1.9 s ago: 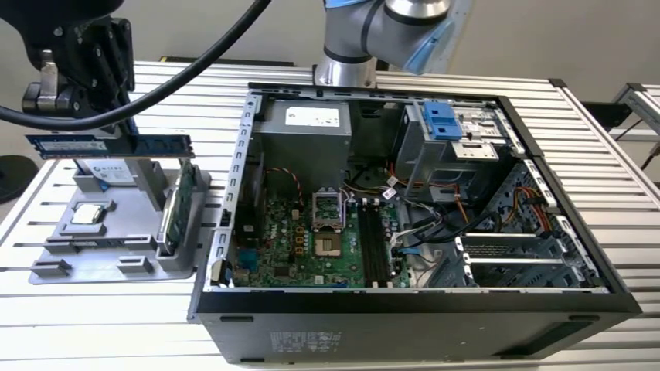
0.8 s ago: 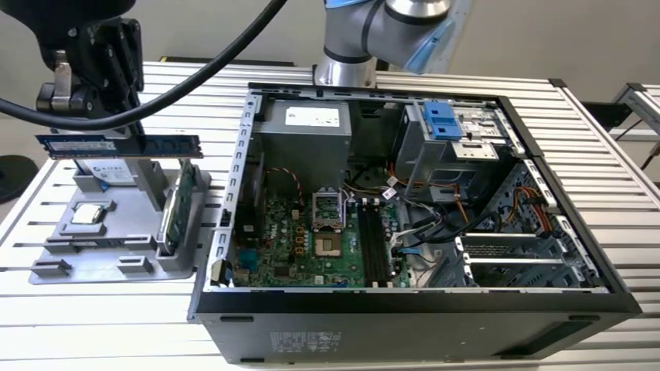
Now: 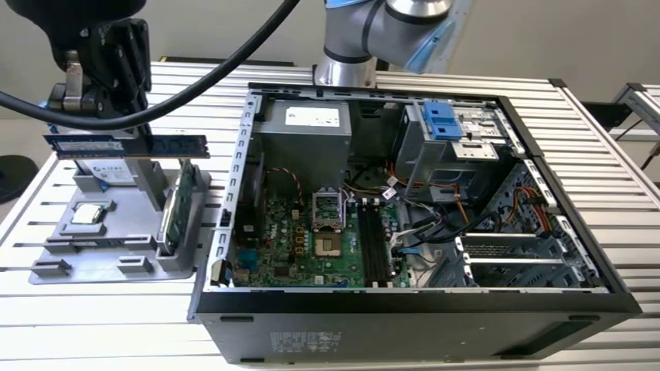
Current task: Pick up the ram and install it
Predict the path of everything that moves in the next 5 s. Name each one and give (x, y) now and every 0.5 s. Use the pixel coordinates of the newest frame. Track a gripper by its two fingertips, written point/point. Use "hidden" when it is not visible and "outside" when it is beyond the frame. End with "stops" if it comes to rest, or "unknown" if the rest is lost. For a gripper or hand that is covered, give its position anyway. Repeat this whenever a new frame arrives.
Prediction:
RAM stick: (127, 146) (131, 146) (135, 146) (139, 146) (143, 146) (146, 146) (150, 146) (154, 147) (158, 147) (163, 147) (167, 147)
gripper: (140, 151)/(140, 151) (145, 151)/(145, 151) (149, 152)/(149, 152) (153, 152)/(153, 152) (156, 152)/(156, 152) (160, 152)/(160, 152) (163, 152)/(163, 152) (167, 152)/(167, 152) (171, 152)/(171, 152) (174, 152)/(174, 152) (178, 152)/(178, 152)

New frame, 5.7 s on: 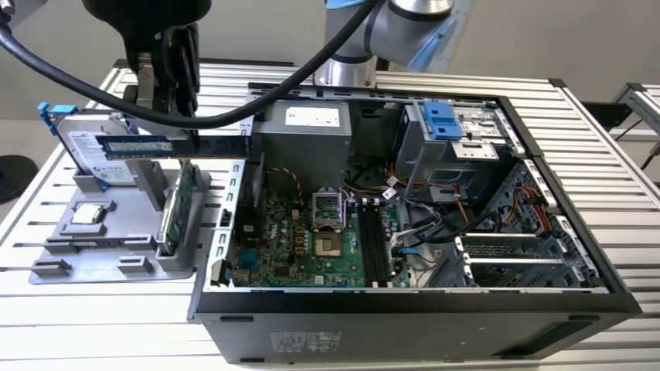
RAM stick: (173, 147) (178, 147) (184, 147) (190, 147) (195, 147) (200, 147) (205, 147) (209, 147) (215, 148) (220, 148) (225, 148)
gripper: (187, 152)/(187, 152) (193, 152)/(193, 152) (198, 152)/(198, 152) (203, 152)/(203, 152) (208, 152)/(208, 152) (212, 152)/(212, 152) (217, 152)/(217, 152) (222, 152)/(222, 152) (227, 152)/(227, 152) (231, 152)/(231, 152) (236, 152)/(236, 152)

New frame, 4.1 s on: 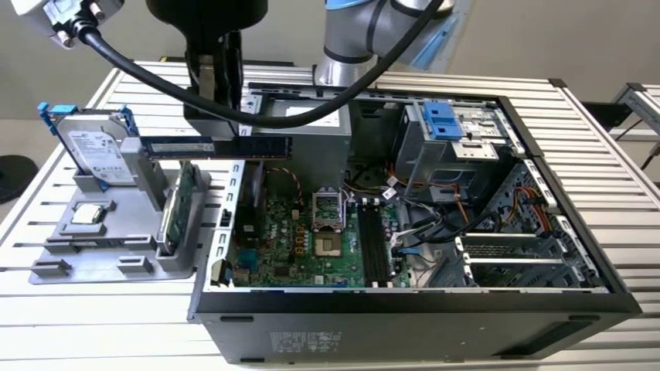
RAM stick: (216, 148) (221, 148) (225, 148) (230, 148) (235, 148) (240, 148) (245, 148) (249, 148) (254, 148) (259, 148) (263, 148)
gripper: (228, 152)/(228, 152) (232, 152)/(232, 152) (237, 152)/(237, 152) (242, 152)/(242, 152) (246, 152)/(246, 152) (251, 152)/(251, 152) (255, 152)/(255, 152) (260, 152)/(260, 152) (264, 152)/(264, 152) (268, 152)/(268, 152) (273, 152)/(273, 152)

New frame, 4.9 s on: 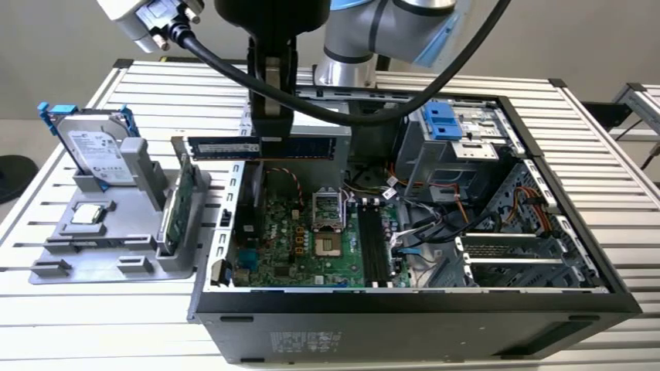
RAM stick: (262, 148) (266, 148) (270, 148) (275, 148) (279, 148) (283, 148) (287, 148) (291, 148) (294, 148) (298, 149) (302, 149)
gripper: (272, 152)/(272, 152) (276, 152)/(276, 152) (280, 152)/(280, 152) (284, 152)/(284, 152) (288, 152)/(288, 152) (292, 152)/(292, 152) (296, 152)/(296, 152) (300, 152)/(300, 152) (303, 152)/(303, 152) (307, 152)/(307, 152) (311, 152)/(311, 152)

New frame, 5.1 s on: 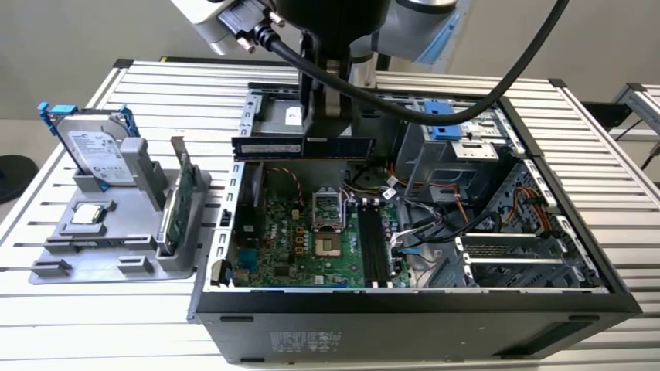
RAM stick: (303, 149) (308, 149) (313, 149) (317, 149) (325, 150) (334, 150) (343, 150) (351, 151) (358, 151) (365, 151) (371, 151)
gripper: (312, 152)/(312, 152) (318, 152)/(318, 152) (320, 152)/(320, 152) (323, 152)/(323, 152) (330, 153)/(330, 153) (338, 153)/(338, 153) (350, 153)/(350, 153) (359, 154)/(359, 154) (365, 154)/(365, 154) (372, 154)/(372, 154) (378, 154)/(378, 154)

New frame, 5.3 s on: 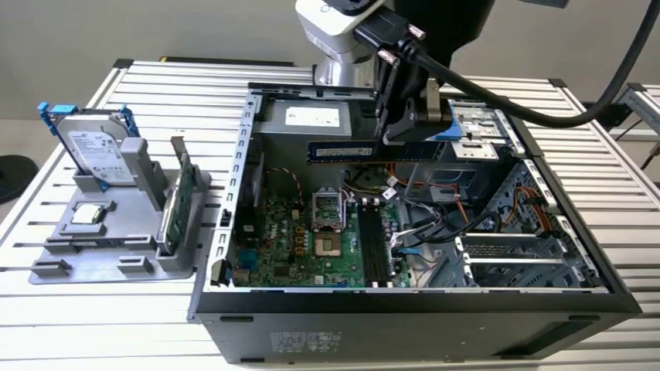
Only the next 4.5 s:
RAM stick: (375, 151) (380, 152) (383, 153) (385, 153) (387, 153) (387, 151) (386, 148) (385, 144) (385, 140) (385, 136)
gripper: (382, 154)/(382, 154) (387, 154)/(387, 154) (391, 154)/(391, 154) (394, 154)/(394, 154) (394, 154)/(394, 154) (394, 154)/(394, 154) (393, 150)/(393, 150) (392, 145)/(392, 145) (391, 141)/(391, 141) (391, 138)/(391, 138)

